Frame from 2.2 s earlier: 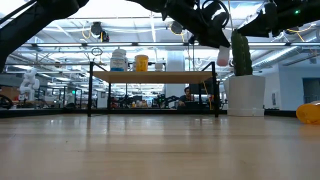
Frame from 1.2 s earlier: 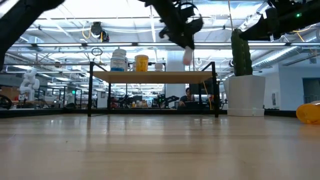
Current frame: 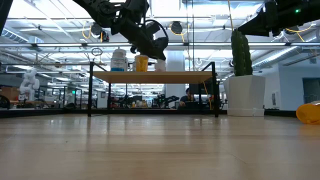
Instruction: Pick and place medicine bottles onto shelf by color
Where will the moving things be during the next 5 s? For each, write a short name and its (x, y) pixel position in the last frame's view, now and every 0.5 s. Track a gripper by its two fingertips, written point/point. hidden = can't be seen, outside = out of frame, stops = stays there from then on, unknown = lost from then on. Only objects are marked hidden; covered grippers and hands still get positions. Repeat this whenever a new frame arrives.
robot's left gripper: (161, 59)/(165, 59) (159, 61)/(164, 62) (155, 60)/(164, 62) (174, 33)/(182, 34) (205, 48)/(212, 47) (208, 59)/(211, 60) (254, 4)/outside outside outside outside outside
robot's right gripper: (239, 29)/(242, 32) (239, 29)/(242, 32) (239, 29)/(242, 32) (234, 27)/(236, 30) (232, 37)/(231, 48) (258, 7)/(253, 28) outside outside outside outside (314, 78)/(301, 78)

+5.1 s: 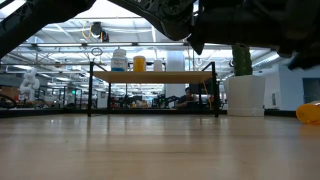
robot's right gripper: (299, 66)/(289, 67) (268, 12)/(264, 17) (314, 33)/(298, 41) (281, 41)/(274, 45) (274, 39)/(268, 43) (274, 39)/(268, 43) (272, 36)/(266, 39) (272, 36)/(266, 39) (269, 35)/(264, 38) (259, 22)/(258, 26) (260, 7)/(258, 12)

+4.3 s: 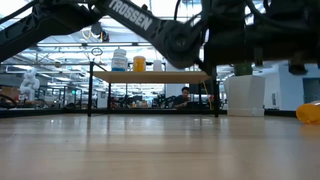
green caffeine bottle: hidden hidden hidden (273, 46) (188, 44) (165, 50) (159, 59) stops
robot's left gripper: outside outside outside (310, 24)/(314, 5) (185, 25)/(186, 20) (165, 39)/(169, 38) (159, 48)/(164, 47) (157, 49)/(165, 48) (154, 14)/(161, 10) (159, 18)/(161, 11) (179, 52)/(182, 50)
robot's right gripper: (263, 31)/(260, 34) (260, 12)/(258, 17) (260, 5)/(258, 11) (260, 7)/(258, 13) (258, 6)/(257, 12) (256, 8)/(256, 13) (256, 8)/(256, 14) (257, 1)/(255, 15) (250, 23)/(252, 39) (263, 67)/(263, 80) (283, 48)/(273, 54)

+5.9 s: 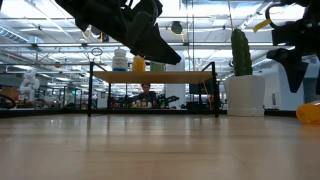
orange pill bottle with white cap: (310, 112) (311, 112) (312, 112) (308, 112) (311, 113) (316, 113) (304, 113) (283, 112) (290, 112) (303, 112) (300, 112)
robot's left gripper: (178, 63)/(181, 61) (178, 63)/(181, 60) (178, 64)/(181, 61) (177, 65)/(180, 62) (174, 78)/(177, 78) (174, 82)/(177, 81) (173, 83)/(175, 82) (172, 85)/(174, 84) (173, 82)/(176, 82) (172, 83)/(175, 84) (172, 83)/(174, 85)
robot's right gripper: (317, 92)/(296, 90) outside/(303, 104) outside/(302, 111) (308, 98)/(291, 97) (313, 79)/outside outside (302, 115)/outside (288, 107)/(313, 114) (255, 68)/(254, 74) (290, 109)/(278, 107) (300, 98)/(285, 97)

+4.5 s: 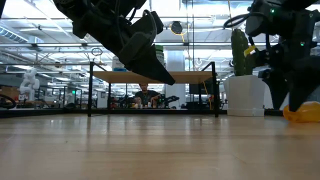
orange pill bottle with white cap: (303, 112) (300, 112) (300, 113) (304, 112) (304, 112) (300, 112) (238, 88) (162, 58) (167, 62) (172, 66) (172, 62)
robot's left gripper: (172, 83)/(175, 84) (172, 83)/(174, 85) (171, 84)/(173, 85) (171, 84)/(173, 86) (169, 86)/(171, 89) (169, 86)/(171, 89) (165, 87)/(168, 91) (146, 51)/(146, 71) (152, 58)/(144, 81) (177, 44)/(169, 65) (179, 54)/(167, 76)
robot's right gripper: (290, 109)/(278, 107) (300, 98)/(285, 97) (307, 108)/(290, 105) (293, 118)/(282, 114) (301, 117)/(288, 112) (297, 116)/(290, 113) (193, 76)/(199, 86) (154, 48)/(158, 63) (153, 55)/(157, 71) (157, 64)/(163, 80) (156, 57)/(162, 74)

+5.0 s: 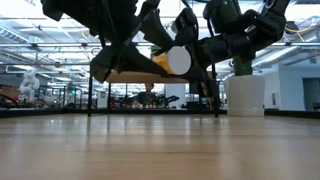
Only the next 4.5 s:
orange pill bottle with white cap: (172, 62) (174, 57) (172, 55) (177, 45) (178, 51) (181, 60) (187, 53) (187, 51) (183, 51) (179, 51)
robot's left gripper: (179, 54)/(167, 76) (180, 52)/(172, 68) (178, 52)/(173, 65) (183, 44)/(179, 55) (183, 47)/(181, 54) (182, 61)/(188, 58) (189, 48)/(194, 44) (190, 48)/(195, 42) (163, 61)/(172, 64) (148, 84)/(159, 87)
robot's right gripper: (156, 57)/(162, 74) (157, 50)/(162, 68) (156, 45)/(157, 66) (160, 32)/(156, 58) (171, 7)/(163, 28) (199, 16)/(186, 25) (190, 42)/(187, 47) (190, 42)/(188, 46) (188, 48)/(188, 52) (183, 40)/(186, 41)

